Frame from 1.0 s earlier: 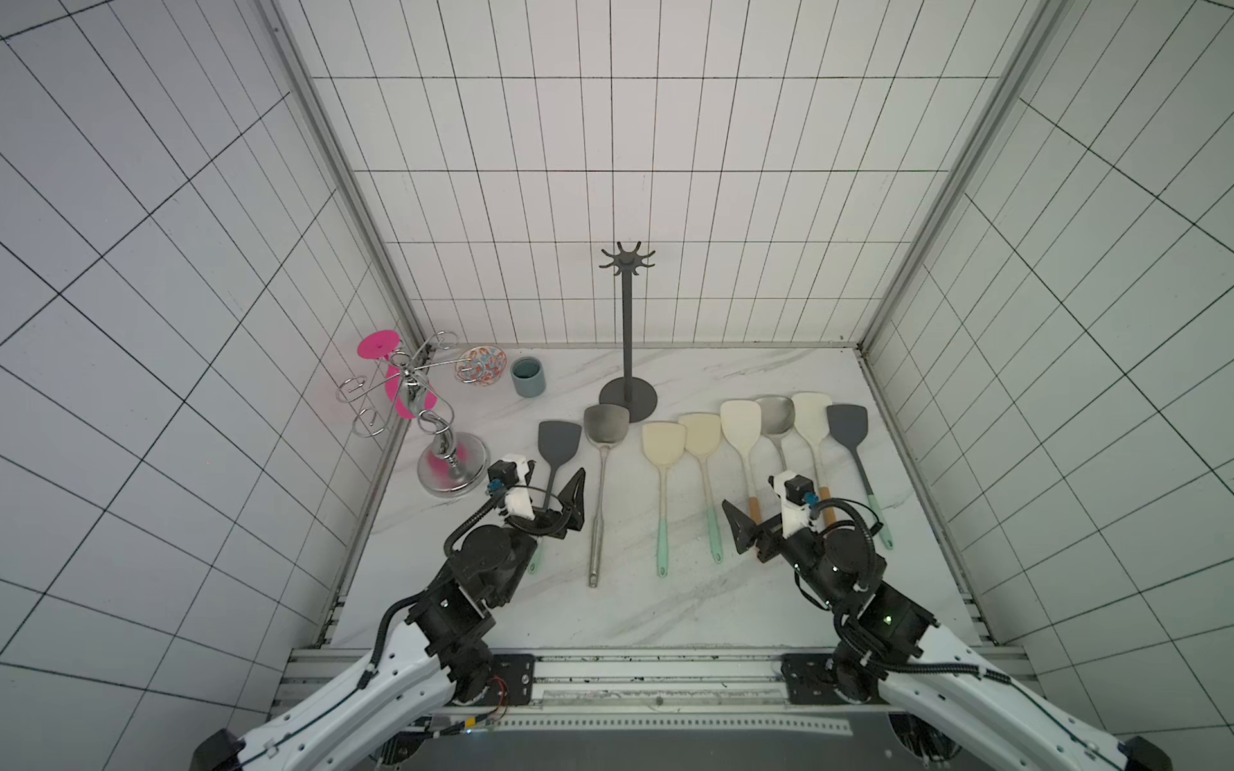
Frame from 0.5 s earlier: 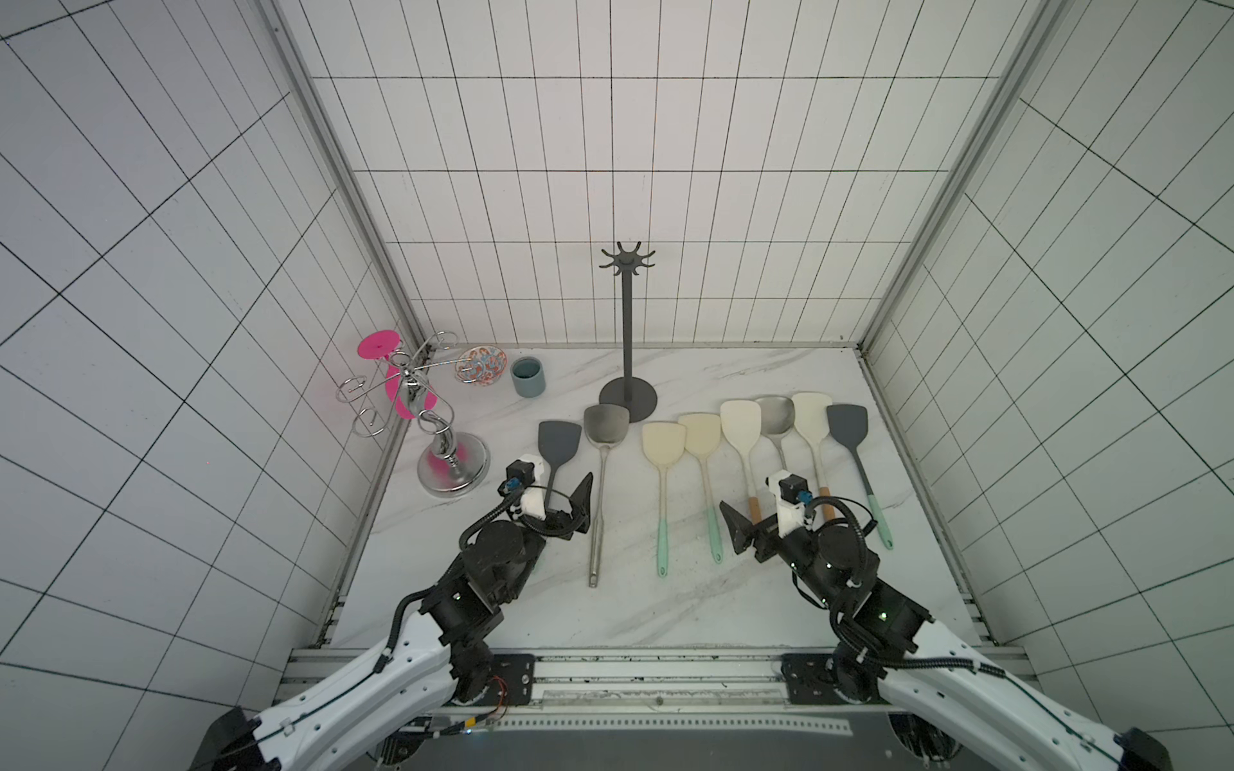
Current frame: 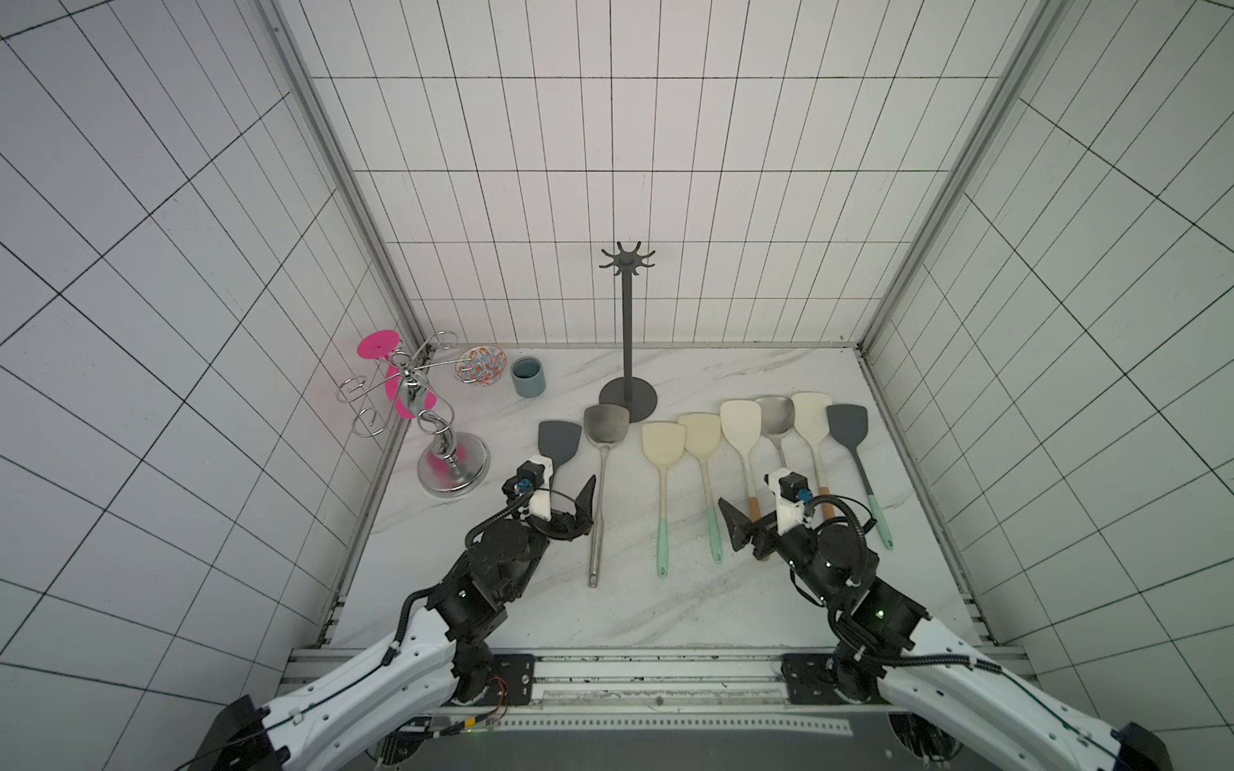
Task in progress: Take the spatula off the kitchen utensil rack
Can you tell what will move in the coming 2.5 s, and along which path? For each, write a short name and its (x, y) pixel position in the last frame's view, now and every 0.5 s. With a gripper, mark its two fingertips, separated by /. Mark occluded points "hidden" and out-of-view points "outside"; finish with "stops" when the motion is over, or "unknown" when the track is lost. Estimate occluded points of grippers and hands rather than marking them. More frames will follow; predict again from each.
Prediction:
robot's left gripper: (544, 464)/(593, 478) (530, 469)/(581, 481) (469, 460)/(524, 454) (458, 462)/(507, 454) (471, 445)/(518, 440) (482, 443)/(528, 441)
robot's right gripper: (719, 501)/(764, 479) (713, 503)/(757, 482) (727, 469)/(775, 453) (825, 433)/(877, 448) (821, 444)/(869, 460) (798, 456)/(844, 465)

